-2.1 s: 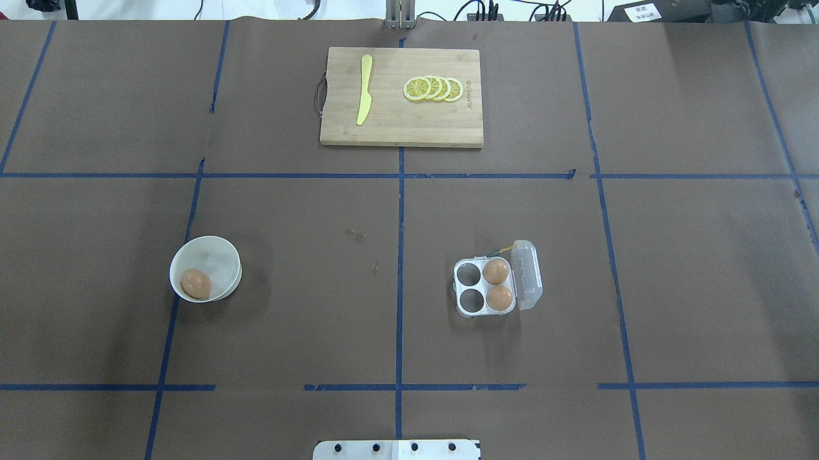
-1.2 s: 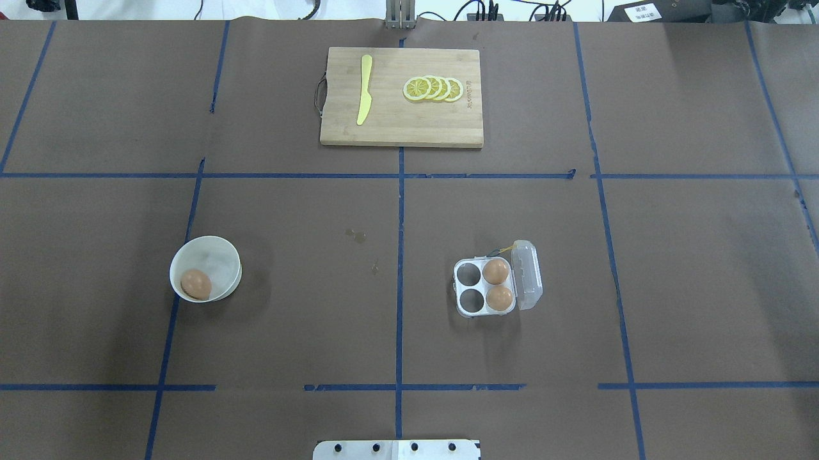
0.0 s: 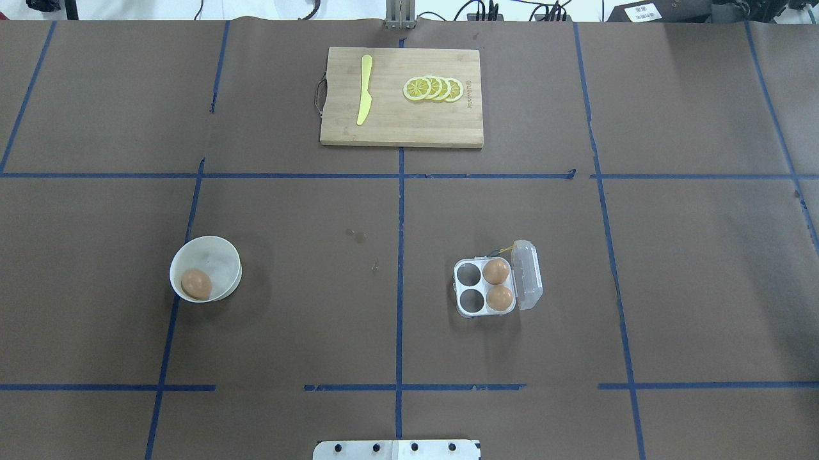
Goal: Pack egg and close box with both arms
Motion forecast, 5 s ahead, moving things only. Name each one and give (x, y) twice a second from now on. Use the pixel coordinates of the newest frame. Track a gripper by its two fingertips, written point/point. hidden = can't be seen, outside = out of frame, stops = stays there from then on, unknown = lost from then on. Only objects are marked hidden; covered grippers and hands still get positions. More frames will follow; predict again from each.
robot's left gripper: outside (61, 137)/(91, 162) (135, 192)/(172, 203) (165, 227)/(205, 224) (194, 263)/(224, 256) (188, 271)/(220, 264) (186, 274)/(219, 267) (189, 275)/(221, 270) (188, 275)/(221, 271) (188, 275)/(222, 272) (198, 272)/(231, 269)

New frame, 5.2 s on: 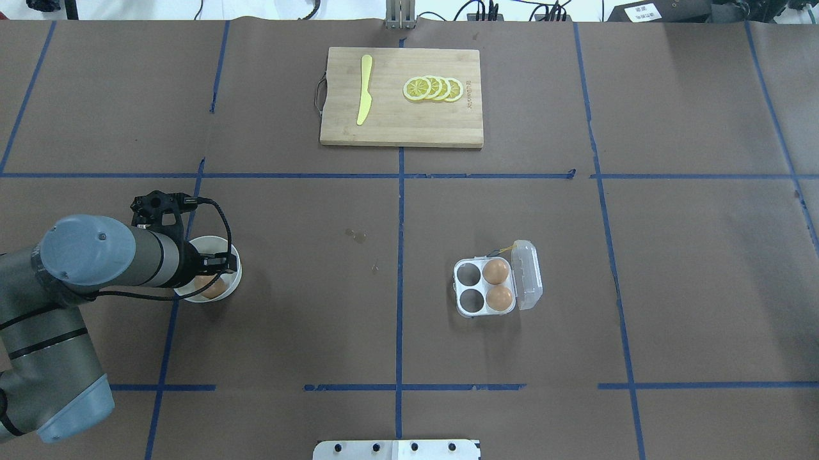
brown egg: (211, 285) (209, 284) (210, 284) (211, 284) (213, 285) (214, 266) (240, 242) (315, 243) (407, 267) (455, 280) (467, 281)
robot's left gripper: (200, 271)/(233, 269) (201, 274)/(235, 273) (203, 282)/(239, 282) (206, 283)/(239, 284) (206, 281)/(237, 281) (200, 255)/(232, 255) (226, 234)/(257, 233) (312, 221)/(337, 217) (408, 263)/(432, 260) (450, 267)/(475, 265) (460, 270)/(486, 268)

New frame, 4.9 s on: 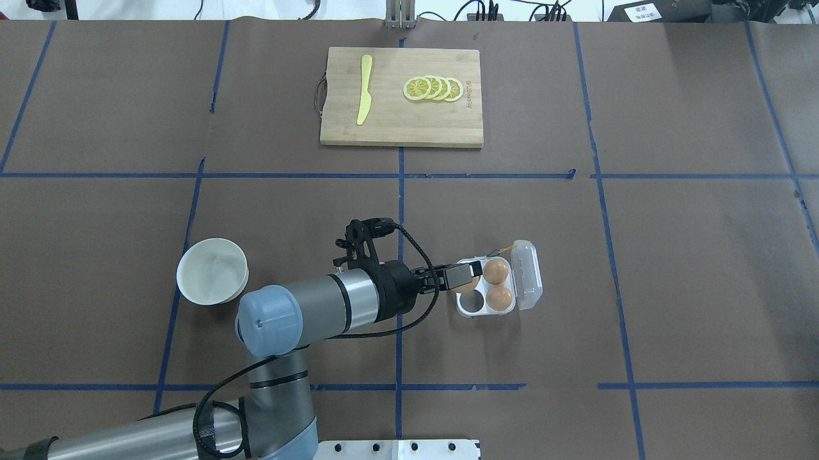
brown egg: (465, 280) (471, 286) (473, 293) (473, 298) stops
robot's left gripper: (458, 269)/(483, 267) (467, 268)/(493, 267) (471, 278)/(497, 277) (471, 281)/(497, 280) (469, 284)/(495, 283) stops

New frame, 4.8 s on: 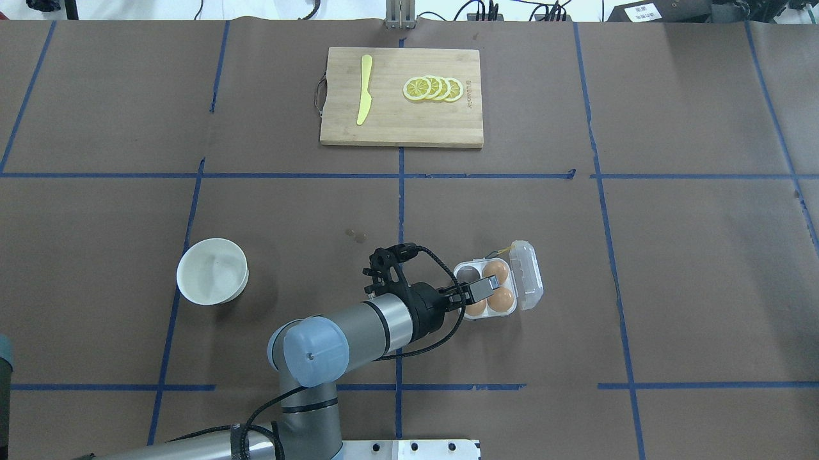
robot's left gripper: (473, 287)/(500, 281) (475, 286)/(504, 280) (456, 273)/(499, 267) (373, 238)/(421, 238) (224, 157)/(273, 169) (24, 97)/(72, 127) outside outside outside stops
robot's right gripper: outside outside outside outside outside outside outside (755, 202)/(802, 195) (621, 241)/(669, 236) (503, 268)/(553, 268) (459, 260)/(511, 263)

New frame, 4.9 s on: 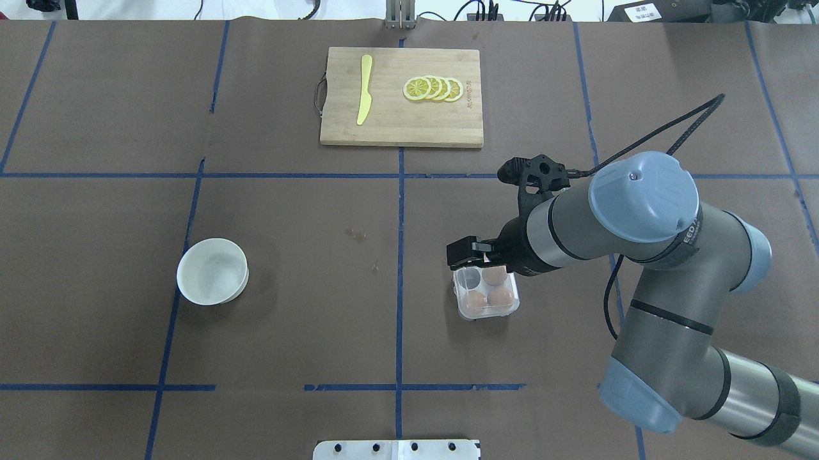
robot's right gripper: (458, 262)/(509, 265) (489, 237)/(543, 238) (566, 196)/(621, 187) (714, 169)/(768, 151) outside outside outside outside stops

